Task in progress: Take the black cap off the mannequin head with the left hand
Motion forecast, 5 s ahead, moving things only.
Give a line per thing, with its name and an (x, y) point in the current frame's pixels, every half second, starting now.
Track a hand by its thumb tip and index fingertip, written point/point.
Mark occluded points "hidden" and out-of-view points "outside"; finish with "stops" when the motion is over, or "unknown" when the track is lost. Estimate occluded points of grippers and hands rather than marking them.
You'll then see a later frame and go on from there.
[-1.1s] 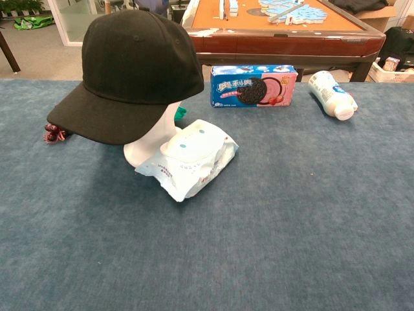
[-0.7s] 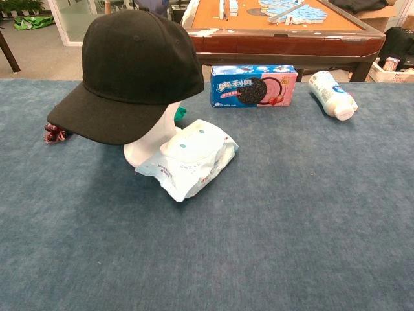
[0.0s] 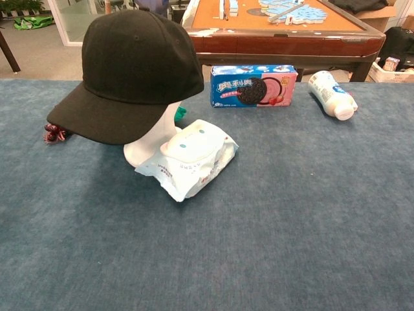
black baseball cap: (130, 76) (130, 76) (131, 76) (130, 78) (131, 76) (133, 71) (134, 65) (134, 60) (132, 56) (128, 49) (129, 43)
left robot hand: outside (29, 150)/(52, 93) (58, 147)/(81, 95) (77, 144)/(95, 97) (80, 134)/(92, 90) (82, 124)/(91, 75) (81, 113)/(93, 72) (77, 99)/(87, 81) (74, 87)/(76, 79) (65, 61)/(66, 55) (81, 31)/(78, 25)

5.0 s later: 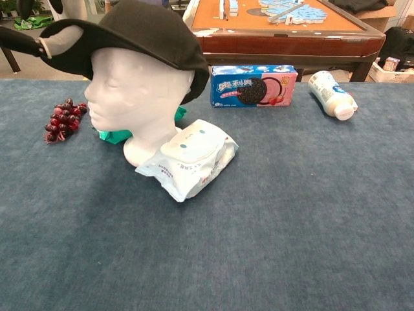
black baseball cap: (129, 42) (130, 35) (129, 29) (130, 25) (134, 22) (136, 19) (128, 15) (78, 21) (38, 42) (9, 79) (0, 115)
left robot hand: (82, 29)/(79, 23) (91, 13)/(87, 6) (91, 0)/(88, 0) (94, 0)/(91, 0) outside outside outside outside outside outside outside

